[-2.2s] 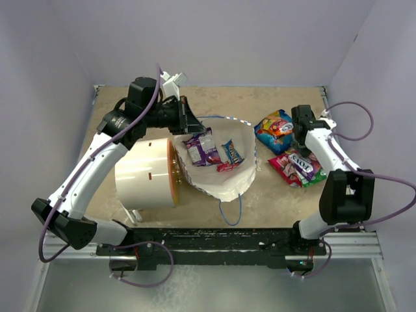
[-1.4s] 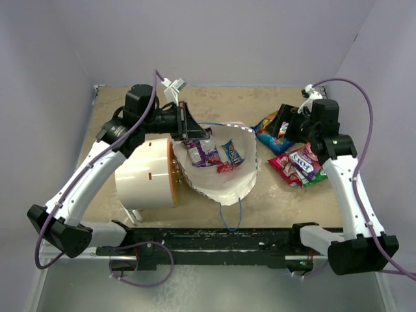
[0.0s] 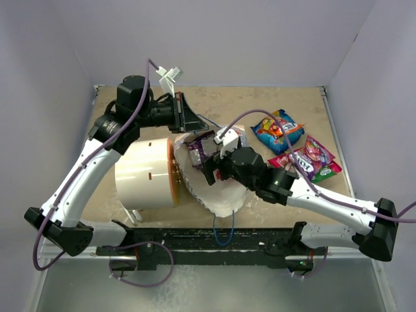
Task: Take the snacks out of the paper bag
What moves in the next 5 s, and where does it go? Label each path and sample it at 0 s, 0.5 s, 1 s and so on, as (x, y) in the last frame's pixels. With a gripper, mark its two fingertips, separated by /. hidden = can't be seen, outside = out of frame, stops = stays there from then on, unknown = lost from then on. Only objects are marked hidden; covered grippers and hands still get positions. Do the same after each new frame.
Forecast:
checkered paper bag: (212, 166) (211, 165) (212, 159) (223, 158) (220, 164) (220, 165) (219, 169) (218, 166) (218, 163) stops
purple snack packet: (203, 150) (202, 150) (202, 151) (211, 152) (211, 159) (208, 160) (205, 163) (204, 160) (204, 155) stops
small red snack packet: (223, 173) hidden hidden hidden (233, 179) (229, 179) (229, 183) hidden (233, 169) (234, 166) hidden
small blue candy packet: hidden hidden hidden hidden hidden hidden hidden (234, 164) (229, 158) (229, 156) hidden
robot's left gripper: (208, 126)/(208, 126) (207, 114)/(207, 114) (207, 97)/(207, 97) (227, 106)/(227, 106) (227, 121)/(227, 121) (228, 122)/(228, 122) (228, 123)/(228, 123) (228, 123)/(228, 123) (229, 125)/(229, 125) (225, 125)/(225, 125) (222, 125)/(222, 125)
robot's right gripper: (201, 168)/(221, 154) (206, 167)/(222, 154) (207, 166)/(216, 156) (214, 162)/(225, 152) (217, 168)/(227, 160) (209, 168)/(220, 160) (207, 171)/(215, 166) (198, 177)/(213, 169) (198, 175)/(204, 172) (198, 167)/(198, 167) (205, 164)/(205, 164)

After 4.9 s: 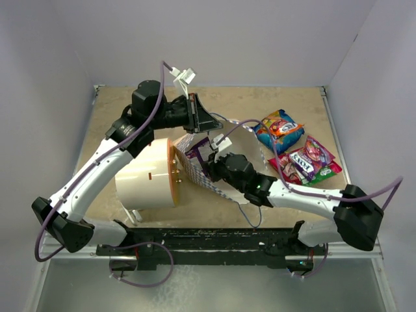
purple snack packet: (202, 156) (203, 157) (203, 158) (199, 160) (197, 160) (197, 160) (201, 158) (208, 156) (223, 141) (293, 116) (313, 140)
small red snack packet: hidden (219, 167) (217, 169) (229, 169) (231, 170) hidden hidden (215, 173) (224, 169) (221, 167) (218, 166)
robot's left gripper: (223, 125)/(223, 125) (219, 125)/(219, 125) (221, 130)/(221, 130) (221, 137)/(221, 137) (221, 136)/(221, 136) (217, 133)/(217, 133) (211, 130)/(211, 130) (206, 131)/(206, 131) (203, 131)/(203, 131) (206, 135)/(206, 135) (210, 134)/(210, 134)
robot's right gripper: (203, 163)/(203, 163) (217, 165)/(217, 165) (218, 169)/(218, 169) (199, 170)/(211, 164) (193, 173)/(210, 166) (199, 167)/(199, 167) (202, 165)/(202, 165) (214, 167)/(214, 167) (232, 154)/(232, 154) (283, 125)/(283, 125) (311, 144)/(311, 144)

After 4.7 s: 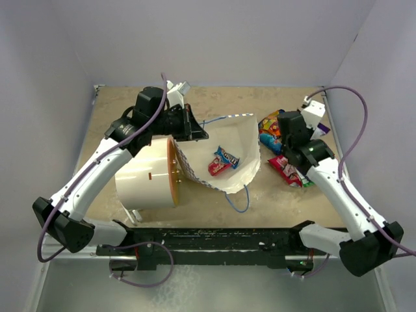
checkered paper bag: (218, 153) (219, 154) (219, 154) (219, 155) (220, 161) (220, 165) (220, 166) (219, 166) (219, 166) (219, 163) (219, 157)
purple snack packet: (310, 128) (316, 150) (317, 152) stops
robot's left gripper: (208, 136)/(208, 136) (211, 134)/(211, 134) (211, 134)/(211, 134) (211, 134)/(211, 134) (216, 129)/(216, 129) (218, 136)/(218, 136) stops
robot's right gripper: (297, 135)/(297, 135) (314, 149)/(314, 149) (304, 154)/(306, 155) (297, 147)/(317, 159) (275, 131)/(297, 134) (241, 157)/(253, 144) (219, 173)/(228, 165) (219, 177)/(226, 169) (216, 171)/(222, 164) (217, 158)/(227, 150) (217, 153)/(226, 146)

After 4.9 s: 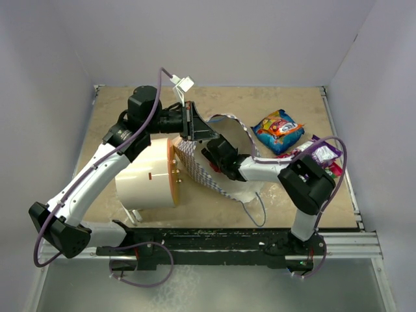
checkered paper bag: (218, 157) (226, 157) (234, 156) (226, 155) (224, 150) (226, 146) (224, 151) (218, 158) (216, 160) (214, 163) (216, 159)
small red snack packet: (219, 164) (227, 165) (235, 165) (226, 165) hidden hidden hidden (205, 172) (202, 173) (198, 172) (204, 171)
robot's left gripper: (219, 135)/(219, 135) (220, 133)/(220, 133) (220, 133)/(220, 133) (221, 133)/(221, 133) (222, 133)/(222, 133) (221, 132)/(221, 132) (213, 108)/(213, 108) (215, 111)/(215, 111) (216, 120)/(216, 120) (213, 124)/(213, 124) (211, 124)/(211, 124)
robot's right gripper: (217, 155)/(226, 147) (222, 150)/(223, 149) (227, 149)/(227, 149) (224, 161)/(232, 152) (214, 168)/(229, 159) (215, 166)/(233, 162) (207, 169)/(221, 160) (204, 165)/(217, 156) (198, 174)/(214, 164) (202, 170)/(204, 169) (206, 164)/(206, 164)

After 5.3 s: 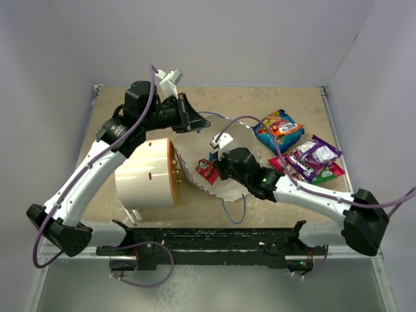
checkered paper bag: (217, 157) (217, 157) (218, 158) (218, 158) (218, 159) (216, 162) (216, 159) (213, 153) (215, 148) (212, 162) (213, 163)
small red snack packet: (207, 171) (231, 157) (267, 115) (291, 123) (300, 138) (299, 142) (299, 146) (299, 146) hidden (299, 146) (299, 146)
small blue candy packet: (220, 161) (221, 162) (221, 162) (221, 162) (221, 162) (222, 164) (222, 165) (221, 157) (215, 152) (216, 159) hidden
robot's left gripper: (210, 123)/(210, 123) (209, 124)/(209, 124) (208, 126)/(208, 126) (211, 131)/(211, 131) (212, 131)/(212, 131) (214, 111)/(214, 111) (213, 118)/(213, 118) (212, 90)/(212, 90) (220, 121)/(220, 121) (220, 113)/(220, 113) (221, 112)/(221, 112)
robot's right gripper: (213, 163)/(213, 163) (239, 149)/(239, 149) (278, 111)/(278, 111) (307, 122)/(307, 122) (310, 139)/(310, 139) (301, 135)/(312, 143) (277, 123)/(295, 129) (263, 112)/(282, 114) (242, 153)/(256, 137) (214, 178)/(218, 160) (215, 172)/(218, 158)

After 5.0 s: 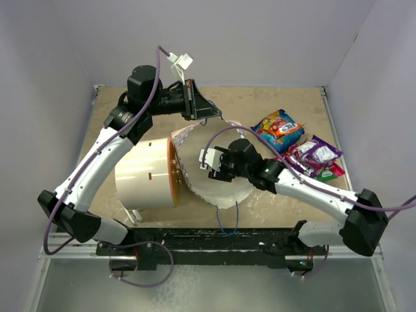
checkered paper bag: (213, 162) (213, 161) (213, 162) (213, 162) (213, 161) (212, 153) (209, 136) (207, 127) (208, 123) stops
small blue candy packet: hidden hidden hidden hidden hidden (223, 153) hidden (294, 138) (292, 143) (290, 146) (289, 147)
robot's left gripper: (221, 112)/(221, 112) (222, 113)/(222, 113) (222, 114)/(222, 114) (220, 116)/(220, 116) (217, 116)/(217, 116) (218, 112)/(218, 112) (202, 91)/(202, 91) (195, 88)/(199, 86) (185, 89)/(201, 80) (170, 87)/(189, 81) (155, 104)/(175, 99)
robot's right gripper: (215, 171)/(218, 158) (210, 173)/(215, 158) (211, 166)/(218, 152) (211, 161)/(212, 158) (212, 151)/(213, 150) (238, 148)/(238, 148) (271, 116)/(271, 116) (297, 123)/(297, 123) (295, 134)/(296, 134) (289, 135)/(305, 139) (284, 132)/(303, 137)

